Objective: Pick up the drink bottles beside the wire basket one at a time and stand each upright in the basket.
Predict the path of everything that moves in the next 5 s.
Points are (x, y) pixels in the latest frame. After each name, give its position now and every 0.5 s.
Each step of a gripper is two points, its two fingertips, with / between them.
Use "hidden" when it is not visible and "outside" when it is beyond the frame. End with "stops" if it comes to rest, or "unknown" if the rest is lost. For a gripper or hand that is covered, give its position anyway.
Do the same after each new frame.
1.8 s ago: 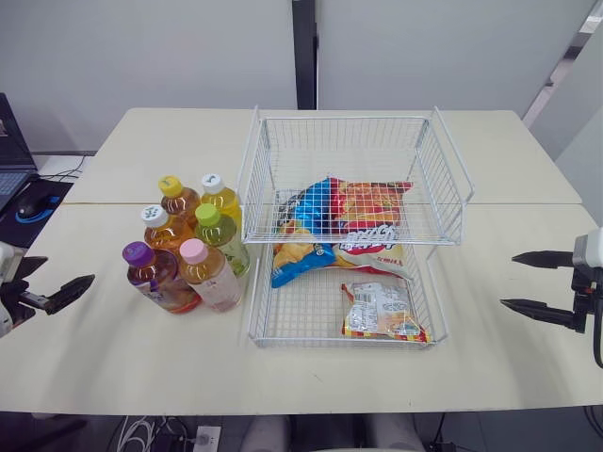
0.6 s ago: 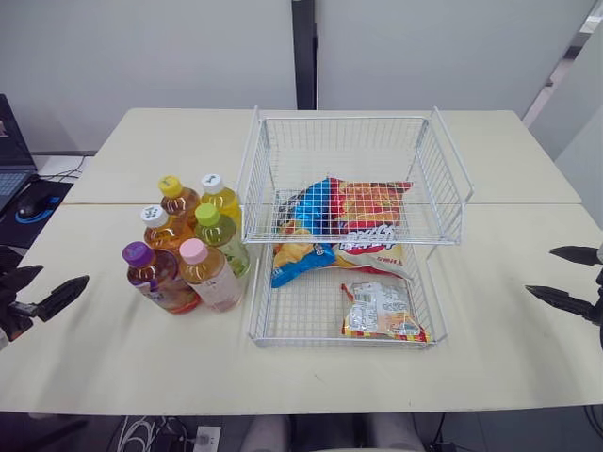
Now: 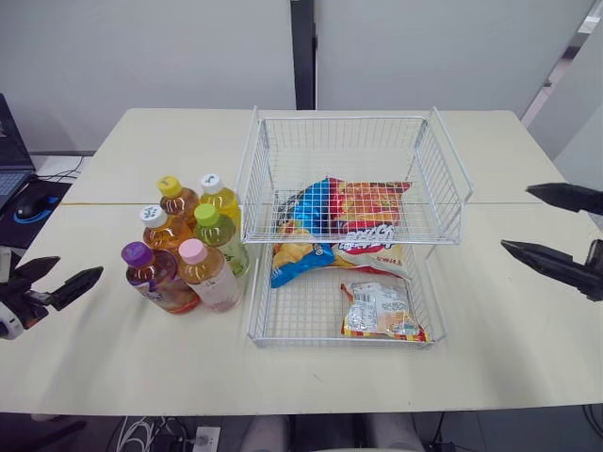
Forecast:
purple-capped tea bottle: (162, 279) (162, 279) (162, 279) (162, 279) (162, 279) (161, 278) (144, 276) (92, 242) (87, 149) (221, 42) (331, 81)
left gripper: (60, 257)/(104, 267) (63, 254)/(111, 268) (67, 250)/(118, 268) (89, 236)/(141, 255) (121, 233)/(158, 247) (135, 238)/(160, 248) (120, 235)/(142, 244) (58, 188)/(78, 199) (39, 76)/(55, 85) outside outside
right gripper: (526, 189)/(500, 242) (449, 193)/(439, 251) (372, 197)/(377, 261) (339, 198)/(351, 264) (338, 196)/(350, 264) (341, 193)/(351, 260) (352, 182)/(362, 251) (368, 166)/(380, 235) (384, 156)/(391, 223) (414, 153)/(409, 218) (446, 138)/(430, 198)

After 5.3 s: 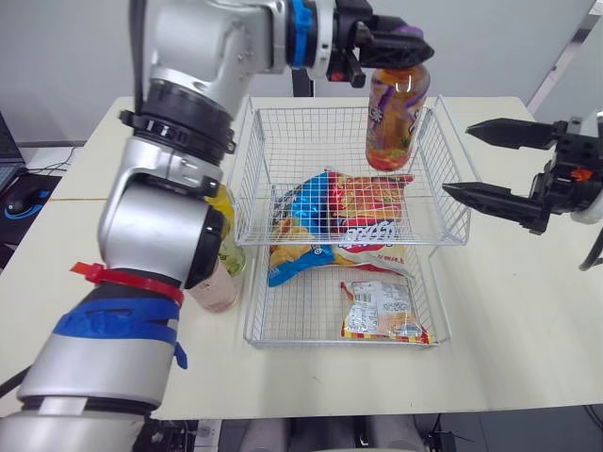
purple-capped tea bottle: (397, 104) (401, 105) (405, 110) (402, 110) (402, 110) (407, 111) (412, 113) stops
white-capped orange drink bottle: hidden hidden hidden hidden (164, 240) (170, 238) stops
left gripper: (415, 28)/(434, 52) (420, 34)/(440, 56) (423, 19)/(455, 48) (309, 7)/(342, 20) (217, 32)/(253, 36) (157, 112)/(198, 120) (98, 192)/(144, 203) (132, 185)/(176, 197) (143, 190)/(184, 203) (153, 193)/(186, 205) (161, 194)/(180, 201)
right gripper: (465, 130)/(442, 186) (499, 105)/(471, 164) (497, 113)/(468, 169) (489, 114)/(462, 176) (467, 122)/(445, 188) (426, 141)/(413, 208) (384, 161)/(382, 229) (383, 156)/(381, 227) (386, 156)/(382, 225) (387, 158)/(383, 227) (386, 163)/(384, 234)

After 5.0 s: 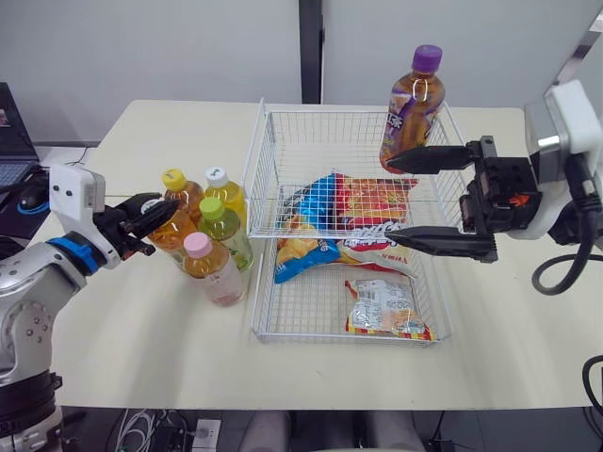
white-capped orange drink bottle: (174, 235) (154, 230) (153, 146) (160, 58) (228, 73) (296, 89) (359, 104) (357, 106) stops
left gripper: (161, 194)/(180, 201) (136, 180)/(156, 188) outside outside outside outside (368, 27)/(388, 41) (322, 12)/(350, 17) (239, 7)/(278, 14) (87, 65)/(136, 86) (44, 174)/(92, 182)
right gripper: (386, 163)/(384, 234) (380, 168)/(385, 239) (387, 160)/(389, 231) (396, 150)/(393, 220) (420, 144)/(409, 212) (444, 138)/(425, 204) (466, 132)/(440, 197) (464, 131)/(438, 196) (457, 133)/(433, 198) (432, 137)/(413, 204) (397, 143)/(385, 207)

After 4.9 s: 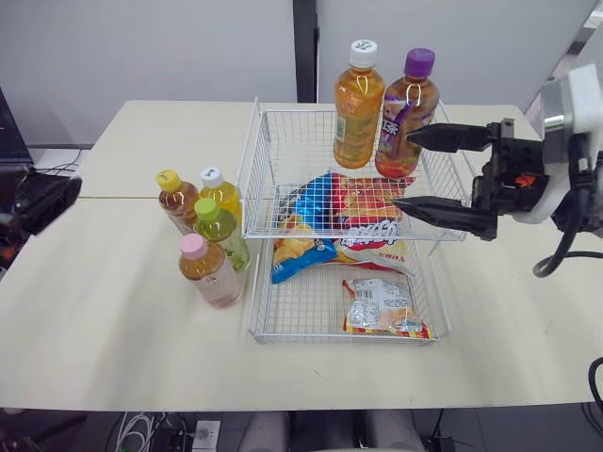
yellow-capped tea bottle: (180, 205) (180, 205) (180, 205) (180, 205) (179, 205) (134, 162) (166, 66) (257, 54) (302, 87) (306, 104) (302, 108)
left gripper: (33, 169)/(81, 178) (73, 187)/(122, 195) (124, 171)/(167, 181) (143, 167)/(179, 175) (159, 170)/(182, 175) (104, 109)/(128, 118) (123, 19)/(147, 21) (241, 0)/(261, 0) (305, 14)/(323, 28) (308, 28)/(329, 46) (282, 11)/(314, 32)
right gripper: (406, 137)/(392, 202) (372, 160)/(365, 221) (371, 163)/(365, 226) (377, 163)/(369, 226) (381, 165)/(373, 228) (387, 158)/(377, 224) (427, 125)/(409, 192) (436, 118)/(414, 185) (435, 124)/(414, 189) (453, 112)/(426, 176) (465, 102)/(436, 165)

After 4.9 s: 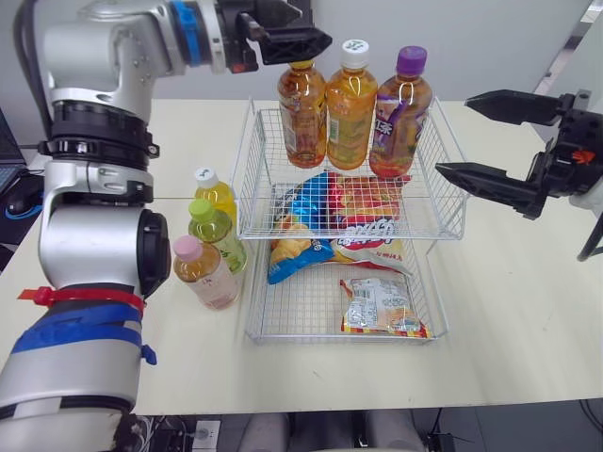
pink-capped drink bottle: (209, 274) (209, 274) (209, 274) (209, 274) (209, 274) (209, 274) (195, 264) (177, 252) (162, 186) (216, 114) (328, 117)
left gripper: (302, 13)/(333, 40) (203, 0)/(240, 0) (57, 89)/(109, 100) (67, 216)/(115, 238) (151, 231)/(193, 257) (184, 229)/(219, 250) (172, 217)/(204, 237) (154, 202)/(182, 221) (129, 113)/(160, 141) (191, 23)/(222, 38) (332, 24)/(355, 49)
right gripper: (464, 103)/(435, 166) (470, 100)/(439, 161) (442, 120)/(423, 185) (392, 163)/(391, 231) (373, 190)/(381, 261) (372, 197)/(384, 271) (384, 181)/(392, 253) (398, 159)/(401, 229) (429, 144)/(423, 209) (463, 137)/(449, 199) (478, 135)/(460, 197)

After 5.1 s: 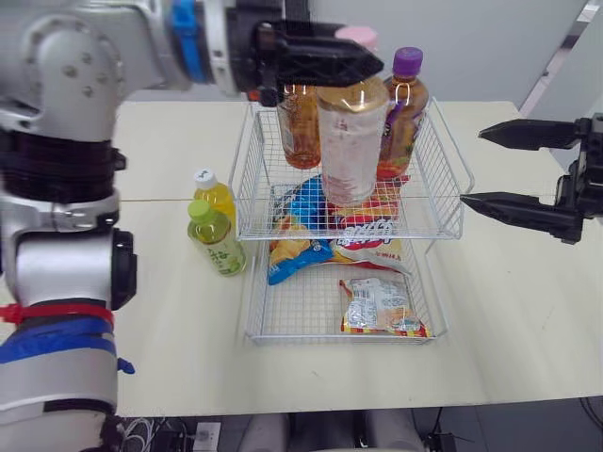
pink-capped drink bottle: (351, 124) (400, 143) (405, 142) stops
left gripper: (363, 32)/(383, 65) (421, 73)/(439, 102) (422, 58)/(449, 89) (329, 39)/(360, 71) (235, 20)/(270, 53) (191, 61)/(229, 89) (181, 141)/(220, 161) (179, 192)/(217, 205) (191, 198)/(221, 207) (201, 202)/(224, 209) (199, 203)/(222, 210)
right gripper: (479, 135)/(460, 197) (486, 135)/(465, 199) (485, 133)/(463, 198) (470, 139)/(452, 209) (455, 145)/(442, 220) (434, 150)/(427, 227) (409, 157)/(409, 229) (395, 160)/(399, 231) (394, 158)/(399, 231) (394, 157)/(399, 231) (394, 153)/(399, 227)

